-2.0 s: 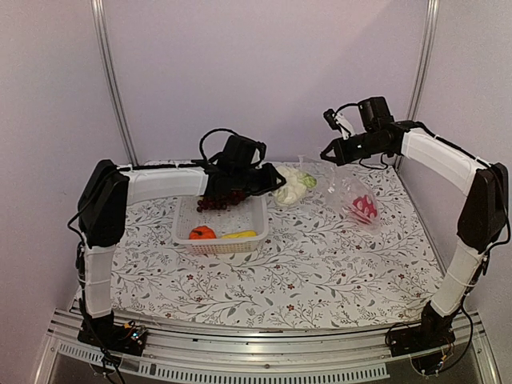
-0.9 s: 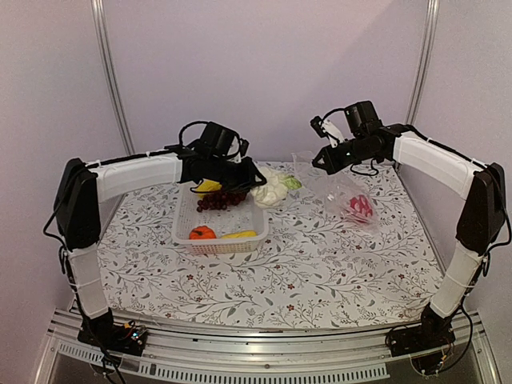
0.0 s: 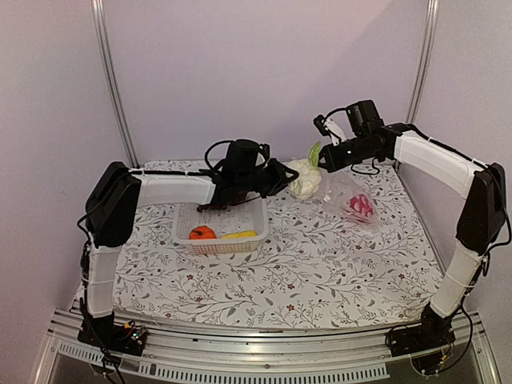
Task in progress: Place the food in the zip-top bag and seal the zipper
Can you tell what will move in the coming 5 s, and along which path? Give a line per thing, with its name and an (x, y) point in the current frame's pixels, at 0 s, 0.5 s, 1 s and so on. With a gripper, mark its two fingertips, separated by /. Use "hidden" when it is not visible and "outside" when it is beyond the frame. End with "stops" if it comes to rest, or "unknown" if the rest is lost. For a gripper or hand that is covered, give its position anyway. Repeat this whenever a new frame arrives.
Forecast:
white cauliflower: (305, 176) (308, 190) (301, 179) (305, 181) (308, 180) (310, 182) (310, 184) (310, 183) (311, 186) (318, 201) (328, 171)
clear zip-top bag: (346, 195) (348, 204) (333, 203) (335, 200) (326, 193) (328, 192) (330, 192) (330, 192) (329, 191) (327, 182) (340, 156)
red spotted toy food: (362, 206) (366, 221) (344, 223) (346, 220) (343, 219) (348, 218) (351, 216) (351, 214) (350, 214) (339, 217) (347, 180)
robot's left gripper: (294, 180)/(297, 176) (298, 191)/(302, 188) (292, 173)/(295, 170) (295, 177)/(299, 174) (285, 152)/(302, 142) (286, 181)/(294, 176) (289, 201)/(295, 196) (291, 205)/(297, 201) (297, 198)/(297, 198) (308, 164)/(308, 164) (322, 147)/(322, 147)
robot's right gripper: (315, 163)/(315, 163) (310, 167)/(310, 167) (297, 174)/(298, 173) (297, 164)/(298, 164) (314, 155)/(314, 155) (314, 155)/(314, 155) (314, 158)/(314, 158) (314, 157)/(314, 157) (315, 157)/(315, 157) (332, 142)/(332, 141) (353, 112)/(354, 112)

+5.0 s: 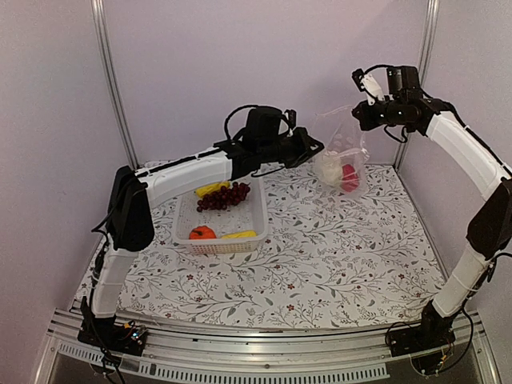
white cauliflower: (329, 169) (335, 197) stops
clear zip-top bag: (341, 154) (338, 181) (337, 179) (336, 180) (337, 183) (337, 183) (337, 185) stops
red spotted toy food: (348, 178) (354, 197) (352, 198) stops
long yellow corn cob: (238, 236) (238, 236) (238, 236) (238, 236) (238, 236) (238, 236) (238, 233) (237, 227) (237, 223) (237, 224) (241, 223)
robot's left gripper: (321, 148)/(322, 147) (281, 188)/(302, 179) (212, 125)/(246, 128) (204, 173)/(231, 183) (219, 214)/(240, 222) (220, 229)/(240, 237) (220, 219)/(239, 227) (217, 208)/(235, 217) (221, 214)/(235, 230) (229, 216)/(237, 230) (236, 220)/(240, 226)
robot's right gripper: (354, 114)/(354, 113) (339, 145)/(339, 145) (337, 149)/(337, 149) (337, 151)/(337, 150) (335, 156)/(336, 156) (335, 157)/(335, 157) (334, 160)/(334, 160) (334, 161)/(334, 161) (333, 163)/(334, 163) stops

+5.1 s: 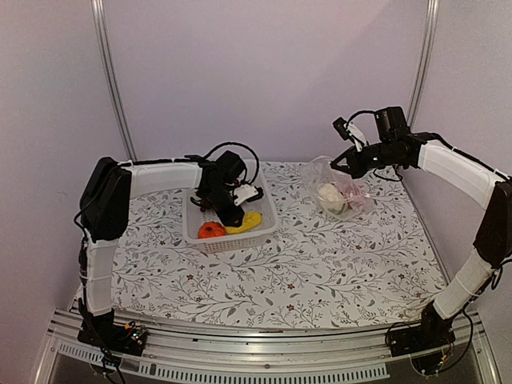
white cauliflower: (332, 198) (332, 198) (334, 196) (332, 194) (330, 193) (328, 198) (323, 201) (319, 203) (327, 192) (348, 181) (355, 187)
clear zip-top bag: (337, 188) (337, 188) (336, 180) (339, 178) (340, 176) (335, 177) (332, 182) (330, 185) (345, 173) (365, 165) (360, 181)
red spotted toy food: (349, 198) (349, 198) (349, 198) (350, 197) (350, 197) (348, 199) (343, 200) (338, 201) (345, 190) (364, 181) (370, 189)
long yellow corn cob: (242, 223) (234, 208) (245, 170) (287, 157) (323, 149) (326, 165) (328, 170) (333, 176) (351, 193) (369, 188) (372, 203)
robot's left gripper: (236, 220)/(240, 226) (226, 207)/(230, 212) (239, 174)/(244, 176) (281, 148)/(285, 148) (317, 159)/(319, 155) (320, 175)/(323, 170) (321, 174)/(323, 166) (318, 177)/(326, 153) (304, 137)/(322, 121) (232, 135)/(255, 131) (214, 151)/(246, 156)
robot's right gripper: (333, 166)/(333, 165) (333, 166)/(333, 165) (335, 152)/(335, 152) (343, 132)/(343, 132) (338, 135)/(338, 135) (330, 144)/(331, 144) (324, 151)/(325, 151) (331, 144)/(331, 144) (349, 132)/(349, 132) (366, 137)/(366, 137) (356, 156)/(356, 156)

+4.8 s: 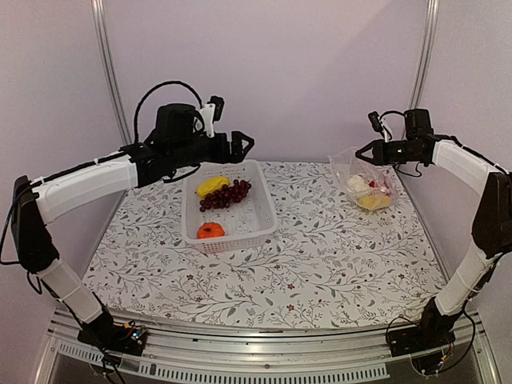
white cauliflower: (358, 186) (353, 188) (352, 189) (352, 190) (352, 190) (352, 190) (347, 192) (332, 201) (324, 206) stops
clear zip-top bag: (362, 180) (358, 183) (357, 185) (357, 186) (357, 186) (357, 186) (353, 185) (344, 185) (341, 190) stops
red spotted toy food: (372, 188) (368, 191) (367, 192) (366, 193) (366, 193) (366, 193) (363, 195) (353, 203) (347, 206) stops
long yellow corn cob: (374, 201) (369, 206) (368, 208) (367, 208) (367, 208) (367, 208) (363, 210) (352, 215) (345, 218) stops
small orange pumpkin: (210, 232) (210, 232) (210, 232) (210, 232) (211, 234) (215, 227) (248, 194) (309, 177) (346, 174) (346, 168) (342, 175)
robot's left gripper: (226, 142)/(254, 143) (213, 172)/(239, 182) (215, 205)/(237, 214) (206, 224)/(230, 234) (205, 228)/(225, 238) (207, 225)/(227, 233) (229, 186)/(250, 194) (297, 169)/(319, 182) (334, 165)/(354, 179) (333, 159)/(354, 170) (329, 171)/(350, 180)
robot's right gripper: (357, 155)/(357, 155) (355, 159)/(355, 159) (354, 162)/(354, 162) (353, 162)/(354, 162) (353, 162)/(353, 162) (353, 162)/(353, 162) (352, 159)/(352, 159) (344, 149)/(344, 149) (338, 147)/(338, 147) stops

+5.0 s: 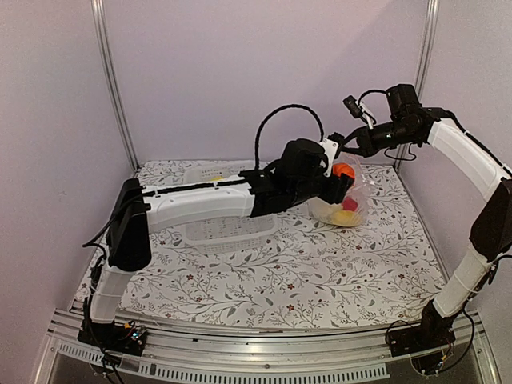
white cauliflower: (324, 206) (319, 208) (314, 209) (314, 209) (313, 202) (330, 192) (335, 189) (332, 189) stops
clear zip-top bag: (341, 190) (337, 191) (334, 191) (332, 189) (333, 181) (350, 172) (350, 175) (344, 179) (342, 181) stops
red spotted toy food: (347, 206) (341, 205) (336, 204) (335, 204) (334, 201) (351, 197) (355, 198) (353, 199) stops
long yellow corn cob: (345, 218) (340, 217) (338, 217) (337, 217) (334, 215) (348, 209) (351, 209) (349, 211) stops
small orange pumpkin: (342, 174) (343, 190) (343, 200) (342, 201) (342, 202) (360, 198) (363, 201) (361, 203) stops
robot's left gripper: (329, 171)/(350, 180) (325, 166)/(353, 179) (306, 131)/(336, 141) (310, 180)/(323, 178) (320, 162)/(320, 162) (342, 149)/(342, 149) (315, 160)/(326, 160) (251, 160)/(270, 164) (201, 184)/(218, 187) (206, 187)/(221, 189) (227, 178)/(238, 180)
robot's right gripper: (338, 148)/(338, 148) (338, 143)/(339, 143) (336, 145)/(336, 145) (336, 144)/(337, 144) (339, 147)/(340, 146) (366, 127)/(367, 127) (360, 138)/(360, 138) (348, 144)/(348, 144) (347, 148)/(347, 148) stops

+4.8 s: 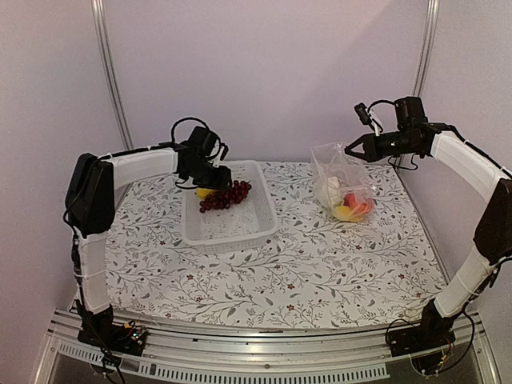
white cauliflower: (330, 192) (330, 192) (330, 192) (330, 193) (330, 193) (330, 193) (330, 193) (330, 193) (325, 197) (314, 210) (308, 214)
clear zip-top bag: (342, 182) (342, 182) (342, 182) (342, 183) (342, 184) (341, 184) (341, 183) (341, 182) (337, 184) (333, 191) (332, 194)
red spotted toy food: (350, 202) (350, 202) (350, 202) (350, 202) (350, 202) (350, 202) (350, 202) (350, 202) (346, 204) (335, 212) (330, 215)
long yellow corn cob: (348, 214) (348, 214) (348, 214) (348, 214) (348, 214) (348, 214) (348, 214) (348, 214) (344, 218) (336, 226) (333, 230)
small orange pumpkin: (360, 206) (360, 206) (360, 206) (360, 206) (360, 206) (360, 206) (360, 205) (360, 205) (356, 208) (347, 213) (343, 215)
bunch of dark red grapes: (225, 197) (225, 197) (225, 197) (225, 197) (229, 188) (240, 174) (261, 153) (283, 133) (299, 126) (314, 129) (324, 137)
robot's left gripper: (218, 185)/(231, 186) (241, 176)/(249, 177) (244, 189)/(252, 190) (246, 187)/(250, 188) (244, 189)/(244, 189) (238, 141)/(238, 141) (264, 134)/(264, 134) (293, 97)/(293, 97) (313, 83)/(313, 83) (323, 90)/(323, 90) (327, 76)/(327, 76)
robot's right gripper: (347, 151)/(347, 151) (347, 151)/(347, 151) (346, 152)/(347, 152) (346, 153)/(346, 153) (346, 154)/(346, 154) (346, 154)/(346, 154) (344, 156)/(344, 156) (343, 150)/(343, 150) (340, 152)/(340, 152) (337, 145)/(338, 145) (337, 146)/(337, 146)

